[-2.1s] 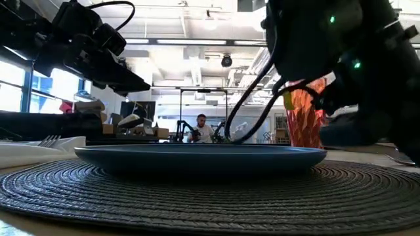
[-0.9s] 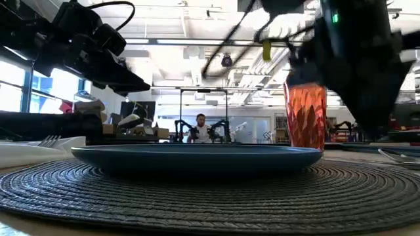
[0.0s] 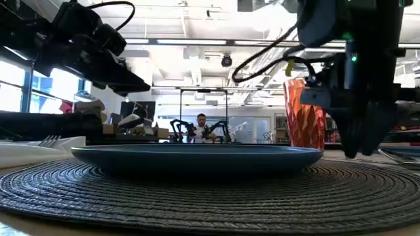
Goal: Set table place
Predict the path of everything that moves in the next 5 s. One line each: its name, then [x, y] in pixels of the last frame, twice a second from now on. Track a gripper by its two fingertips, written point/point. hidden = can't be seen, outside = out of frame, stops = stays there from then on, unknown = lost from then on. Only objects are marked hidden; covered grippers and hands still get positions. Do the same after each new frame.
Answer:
silver table knife: [371, 163] [371, 163] [371, 162] [377, 158] [379, 157] [386, 161] [390, 163] stops
left gripper: [150, 88]/[148, 85] [150, 90]/[149, 87] [150, 90]/[149, 87] [150, 90]/[149, 87] [150, 90]/[149, 87] [150, 90]/[149, 87] [142, 100]/[142, 98] [117, 125]/[119, 122] [94, 145]/[104, 144] [91, 157]/[105, 153] [102, 144]/[112, 141]
right gripper: [350, 157]/[367, 155] [347, 162]/[361, 162] [350, 162]/[356, 162] [355, 156]/[360, 156] [353, 159]/[359, 159] [354, 156]/[367, 158] [342, 138]/[352, 141] [331, 154]/[336, 156] [329, 163]/[339, 167] [321, 161]/[329, 165] [312, 107]/[318, 110]

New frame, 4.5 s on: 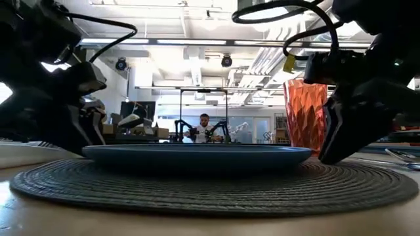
red faceted plastic cup: [306, 117] [306, 117] [306, 117] [306, 117] [306, 117] [315, 116] [332, 114] [340, 114] stops
left gripper: [91, 157]/[105, 153] [102, 144]/[112, 141] [114, 131]/[120, 128] [118, 125]/[123, 123] [118, 125]/[123, 123] [118, 125]/[123, 123] [119, 125]/[123, 123] [119, 124]/[124, 122] [123, 81]/[125, 78] [112, 55]/[112, 53] [119, 62]/[119, 59]
right gripper: [321, 161]/[329, 165] [312, 107]/[318, 110] [302, 53]/[306, 55] [303, 50]/[307, 51] [309, 80]/[315, 81] [320, 93]/[326, 94] [334, 95]/[338, 96] [333, 83]/[337, 84] [315, 45]/[318, 47] [318, 26]/[320, 29] [330, 30]/[332, 33]

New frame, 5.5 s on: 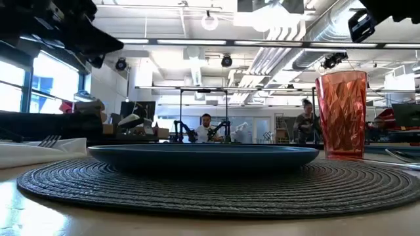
red faceted plastic cup: [342, 115] [342, 115] [342, 115] [347, 122] [353, 129] [357, 134] [353, 136] [348, 137] [342, 137] [334, 138] [322, 138]
silver table knife: [390, 163] [390, 163] [390, 163] [390, 163] [390, 163] [394, 163] [406, 164] stops
silver spoon: [407, 156] [407, 156] [407, 156] [407, 156] [407, 157] [399, 159] [381, 162] stops
left gripper: [123, 47]/[123, 44] [121, 43]/[121, 40] [113, 47]/[112, 43] [107, 41]/[106, 38] [101, 36]/[100, 33] [95, 31]/[94, 28] [92, 30]/[91, 27] [91, 34]/[89, 31] [87, 37]/[86, 34] [81, 38]/[80, 35] [102, 46]/[101, 43]
right gripper: outside [348, 3]/[350, 7] [347, 29]/[349, 33] [344, 34]/[346, 38] [342, 39]/[343, 43] [339, 43]/[341, 47] [343, 37]/[344, 41] [329, 60]/[335, 62] [348, 96]/[365, 95] [346, 119]/[366, 121] [327, 127]/[345, 129]

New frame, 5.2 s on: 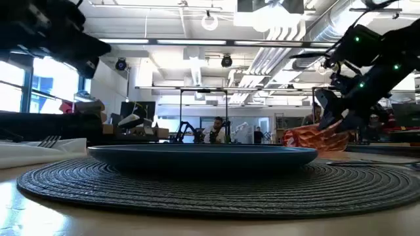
red faceted plastic cup: [318, 138] [310, 138] [307, 138] [305, 138] [304, 138] [304, 133] [345, 133] [368, 133] [353, 134] [317, 134] [285, 135]
left gripper: [110, 49]/[110, 46] [173, 63]/[173, 60] [210, 86]/[210, 83] [246, 109]/[247, 107] [253, 115]/[255, 112] [251, 120]/[253, 117] [259, 114]/[262, 111] [264, 121]/[267, 118] [263, 120]/[266, 117] [261, 118]/[263, 115] [257, 118]/[260, 115]
right gripper: [320, 130]/[337, 132] [317, 100]/[333, 101] [316, 108]/[332, 109] [316, 116]/[331, 116] [308, 124]/[328, 130] [304, 115]/[322, 125] [316, 97]/[324, 109] [364, 98]/[369, 108] [365, 99]/[370, 107] [332, 99]/[338, 104] [301, 103]/[308, 106]

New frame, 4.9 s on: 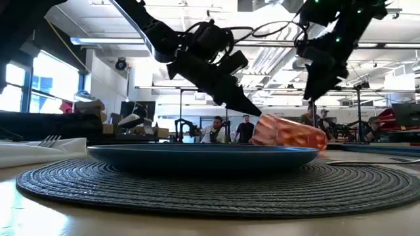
red faceted plastic cup: [289, 135] [272, 136] [261, 131] [261, 116] [261, 102] [259, 99] [256, 103] [256, 105] [260, 111] [261, 111] [266, 110]
left gripper: [259, 116]/[261, 113] [249, 125]/[255, 120] [243, 124]/[249, 117] [243, 108]/[246, 101] [244, 91]/[243, 85] [243, 87]/[241, 80] [242, 89]/[240, 81] [244, 90]/[243, 82] [254, 95]/[252, 87] [258, 93]/[254, 85] [261, 92]/[257, 85]
right gripper: [305, 99]/[312, 102] [286, 117]/[292, 119] [277, 121]/[283, 124] [282, 107]/[289, 110] [287, 92]/[295, 96] [284, 94]/[290, 98] [278, 107]/[282, 111] [284, 119]/[287, 122] [284, 124]/[287, 128] [281, 130]/[285, 134] [288, 120]/[291, 124]

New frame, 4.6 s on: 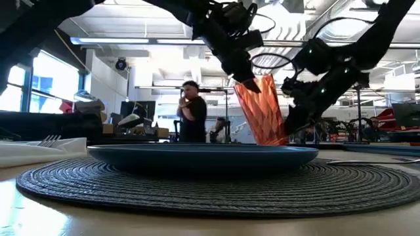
red faceted plastic cup: [261, 111] [264, 111] [259, 114] [262, 116] [269, 120] [269, 119] [263, 115] [256, 112] stops
left gripper: [259, 92]/[255, 85] [260, 92]/[257, 84] [258, 90]/[257, 85] [261, 91]/[263, 89] [260, 98]/[262, 95] [253, 98]/[255, 94] [251, 93]/[250, 87] [252, 85]/[251, 78] [255, 92]/[253, 86] [255, 91]/[258, 88] [243, 64]/[245, 62]
right gripper: [281, 131]/[284, 135] [286, 125]/[289, 128] [276, 143]/[279, 145] [274, 142]/[277, 145] [274, 141]/[277, 144] [281, 128]/[284, 131] [285, 117]/[288, 120] [278, 135]/[282, 139] [271, 142]/[274, 145] [279, 139]/[283, 142] [291, 119]/[295, 122]

